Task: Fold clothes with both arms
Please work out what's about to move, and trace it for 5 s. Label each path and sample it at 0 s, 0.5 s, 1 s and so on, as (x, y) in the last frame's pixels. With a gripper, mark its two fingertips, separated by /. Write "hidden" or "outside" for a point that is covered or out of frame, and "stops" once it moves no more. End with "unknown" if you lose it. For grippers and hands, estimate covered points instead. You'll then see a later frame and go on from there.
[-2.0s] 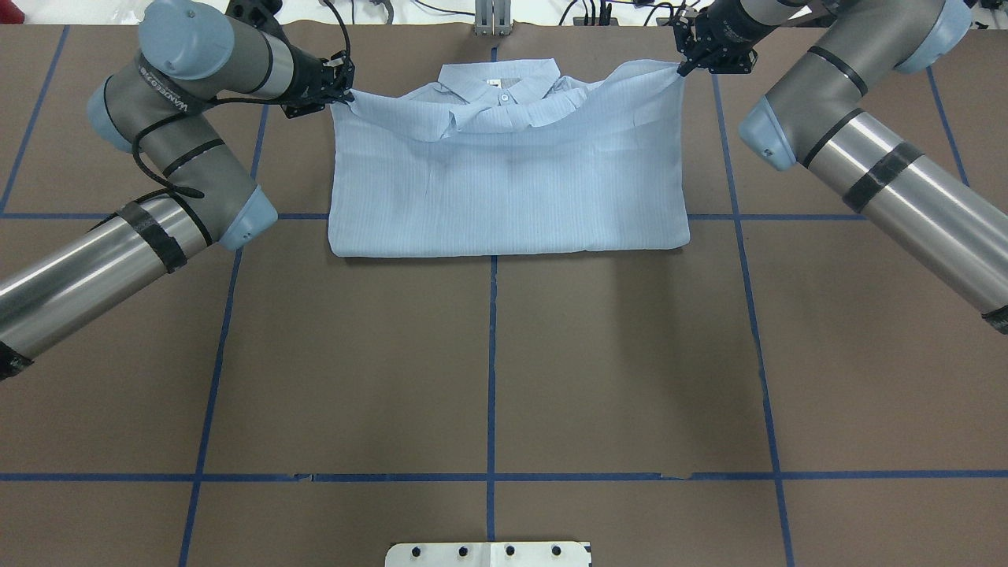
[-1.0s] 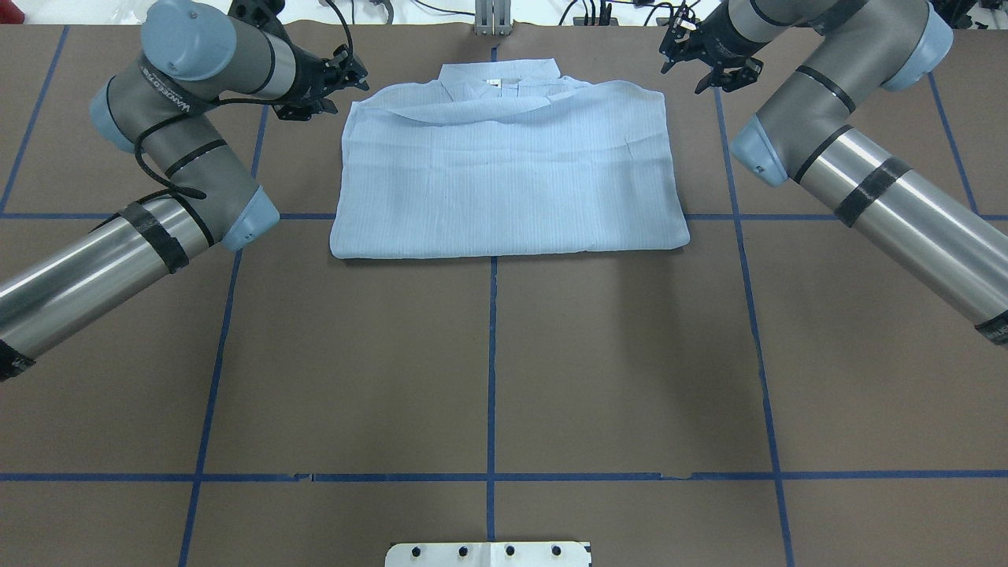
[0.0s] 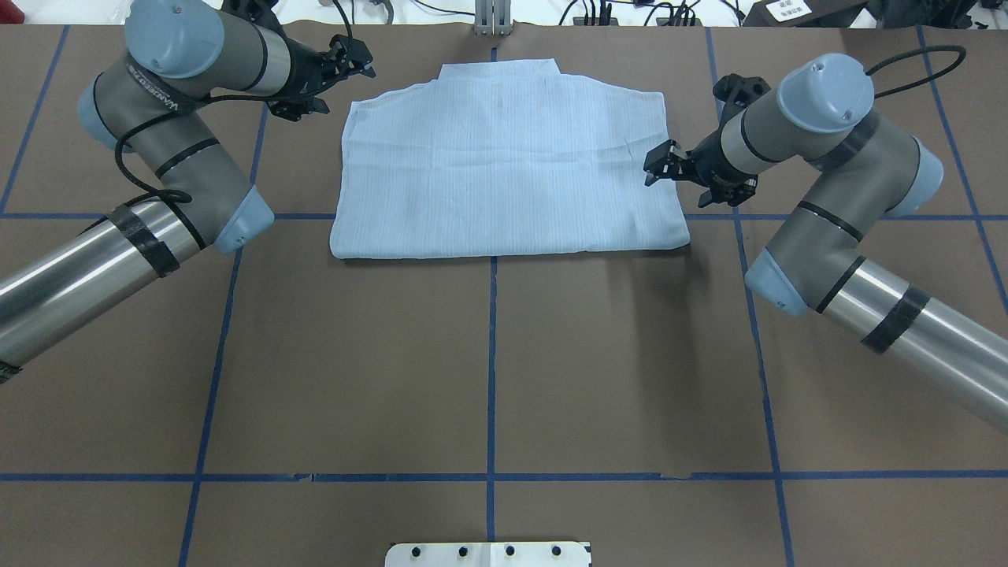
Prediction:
light blue shirt: (506, 167) (506, 167) (506, 167) (506, 167) (506, 167) (543, 185) (616, 248) (658, 321) (668, 389) (676, 436) (676, 436)
robot's left gripper: (328, 106)/(371, 74) (330, 105)/(373, 73) (331, 106)/(374, 74) (332, 106)/(375, 73) (333, 105)/(375, 72) (336, 101)/(379, 68) (338, 102)/(382, 68) (339, 109)/(382, 75) (340, 120)/(383, 86) (369, 153)/(414, 121) (443, 275)/(492, 243)
robot's right gripper: (648, 182)/(697, 201) (644, 212)/(693, 229) (649, 218)/(698, 235) (659, 227)/(690, 238) (675, 231)/(675, 231) (715, 241)/(716, 241) (795, 334)/(796, 334) (792, 536)/(793, 536) outside (713, 536)/(772, 529) (702, 352)/(758, 362)

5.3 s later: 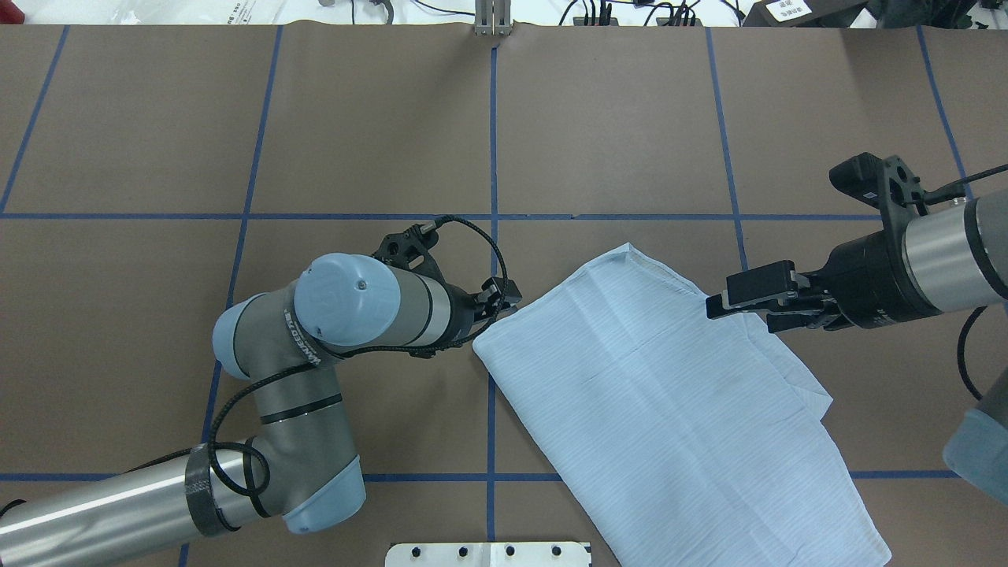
light blue shirt: (676, 436) (676, 436) (676, 436) (676, 436) (677, 436) (675, 432) (635, 400) (594, 359) (566, 321) (551, 301) (539, 281)
robot's left gripper: (460, 333)/(510, 302) (463, 351)/(511, 323) (471, 354)/(517, 327) (472, 362)/(517, 338) (485, 360)/(513, 345) (501, 348)/(502, 348) (471, 279)/(472, 278) (448, 199)/(449, 199) (457, 153)/(458, 153) (460, 138)/(461, 138) (440, 120)/(440, 119)
robot's right gripper: (708, 312)/(764, 325) (706, 302)/(762, 316) (708, 298)/(764, 312) (710, 294)/(766, 309) (712, 292)/(768, 307) (715, 287)/(771, 302) (720, 279)/(775, 295) (721, 269)/(776, 286) stops

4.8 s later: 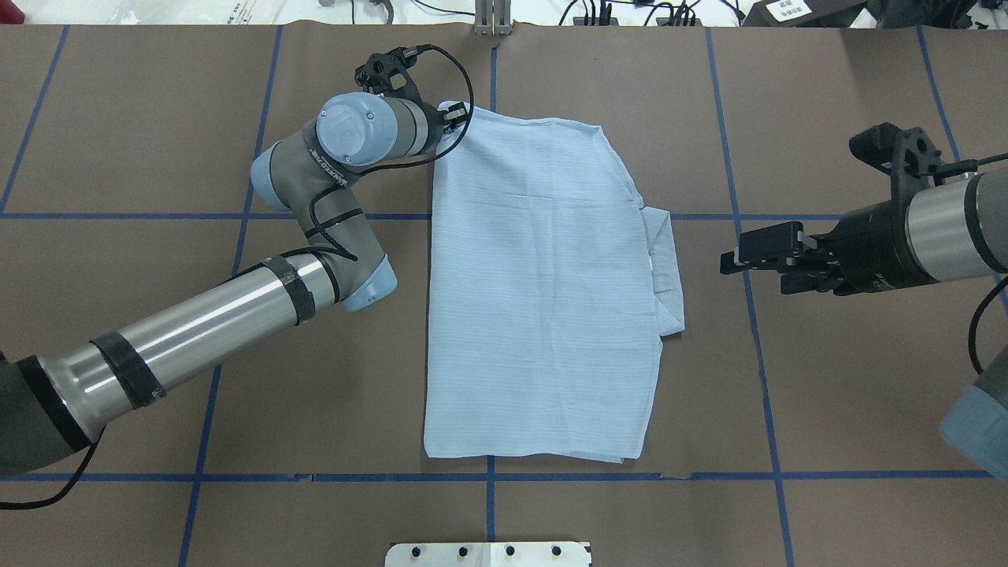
robot's left gripper: (448, 127)/(448, 127) (438, 114)/(438, 114) (428, 117)/(450, 108) (420, 117)/(467, 97) (388, 174)/(439, 153) (373, 301)/(425, 272) (396, 424)/(445, 388) (403, 461)/(452, 426) (406, 448)/(449, 417) (412, 442)/(449, 414) (424, 437)/(453, 416)

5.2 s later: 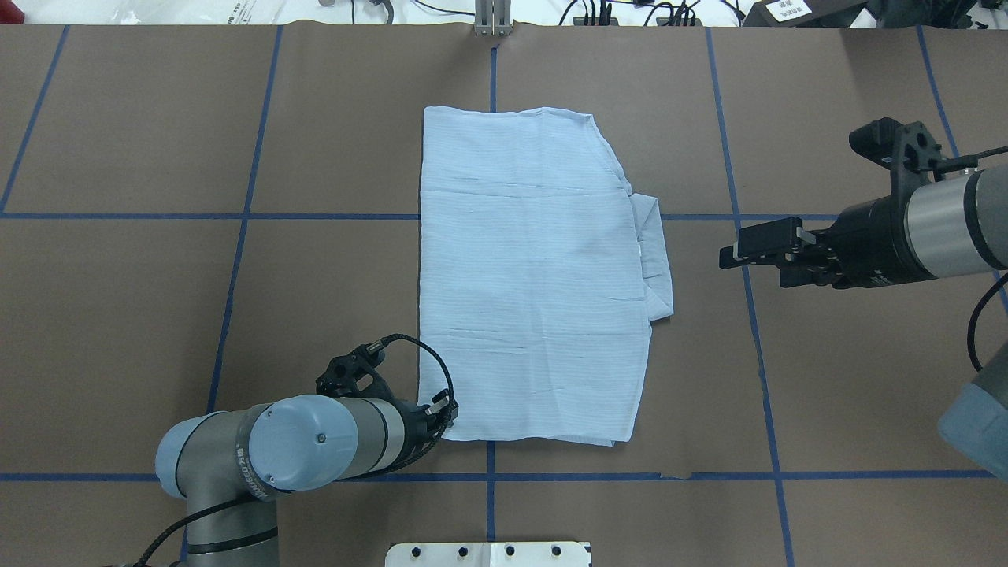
robot's left gripper: (426, 435)/(452, 416) (435, 425)/(443, 419) (437, 415)/(438, 415) stops
robot's right gripper: (721, 260)/(777, 277) (722, 260)/(778, 278) (714, 267)/(770, 288) (651, 310)/(711, 336) (577, 361)/(638, 390) (563, 386)/(619, 416) (566, 403)/(621, 434) (570, 409)/(625, 439) (579, 413)/(634, 443) (579, 421)/(634, 451) (576, 430)/(632, 458)

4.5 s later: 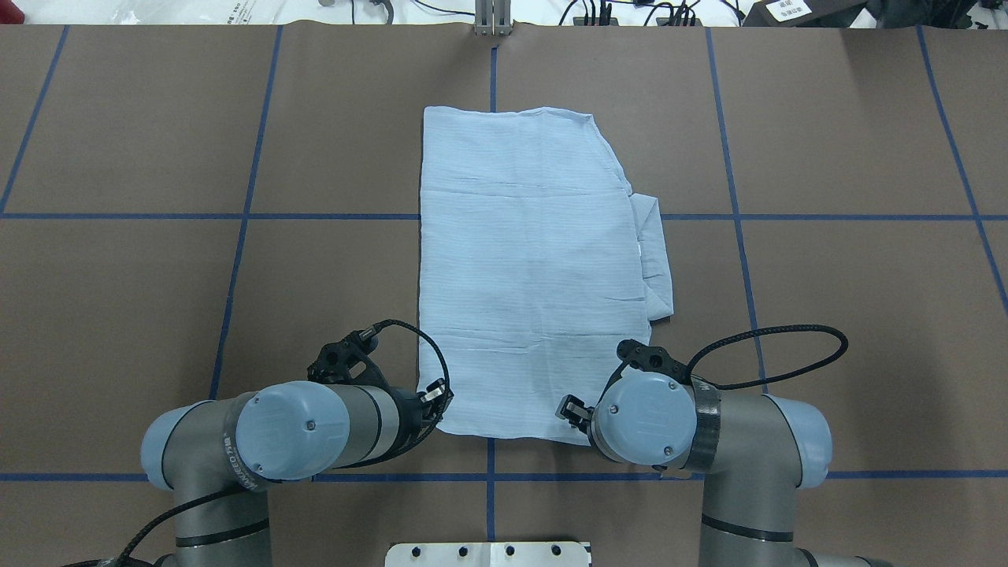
light blue shirt: (532, 277) (532, 277) (532, 277) (532, 277) (532, 277) (532, 276) (532, 276) (532, 274) (531, 273) (524, 289) (517, 323)
robot's left gripper: (436, 414)/(436, 413) (435, 413)/(436, 413) (435, 413)/(436, 412) (435, 413)/(436, 412) (436, 413)/(437, 412) (436, 412)/(437, 412) (436, 410)/(437, 410) (439, 405)/(440, 404) (441, 405)/(442, 404) (435, 421)/(436, 420) (418, 453)/(420, 452)
robot's right gripper: (579, 421)/(634, 450) (576, 430)/(632, 458) (576, 430)/(625, 455) (578, 429)/(623, 452) (581, 429)/(621, 449) (588, 431)/(613, 444) (598, 429)/(598, 430) (593, 418)/(593, 418) (585, 397)/(585, 397) (575, 416)/(576, 416) (565, 454)/(566, 455)

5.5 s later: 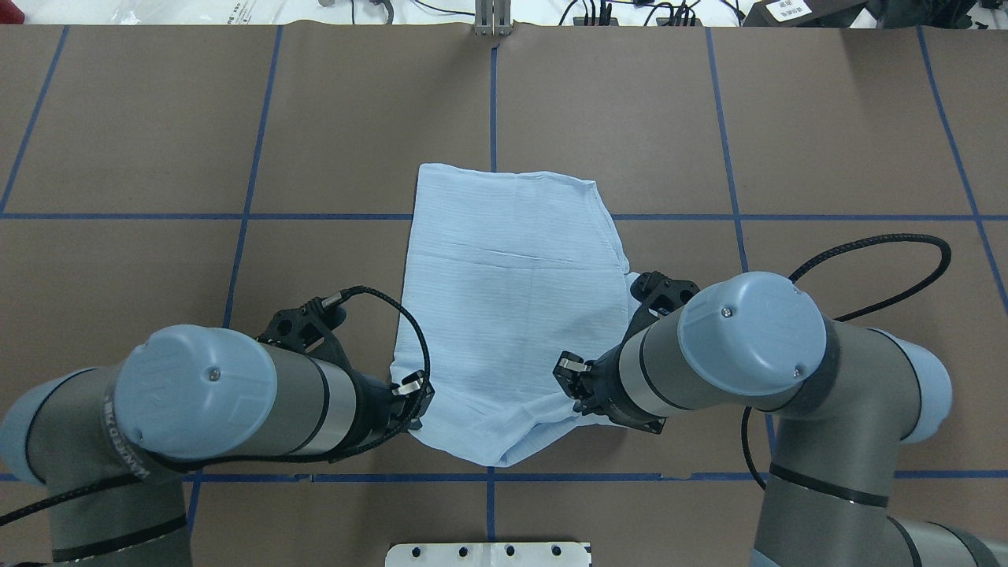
light blue shirt: (518, 309) (520, 293) (520, 275) (520, 269) (520, 263) stops
robot's left gripper: (414, 421)/(415, 420) (424, 315)/(425, 314) (432, 231)/(433, 230) (434, 191)/(434, 190) (435, 180)/(436, 179) (437, 179)/(438, 178) (435, 179)/(436, 179) (437, 177)/(443, 171) (385, 150)/(422, 112) (350, 153)/(390, 115) (312, 153)/(354, 118)
robot's right gripper: (579, 405)/(579, 406) (575, 332)/(576, 332) (585, 256)/(585, 256) (571, 211)/(571, 211) (565, 193)/(566, 193) (576, 190)/(577, 190) (581, 190)/(581, 191) (578, 188)/(581, 190) (564, 164)/(599, 184) (529, 186)/(581, 209) (509, 222)/(564, 225)

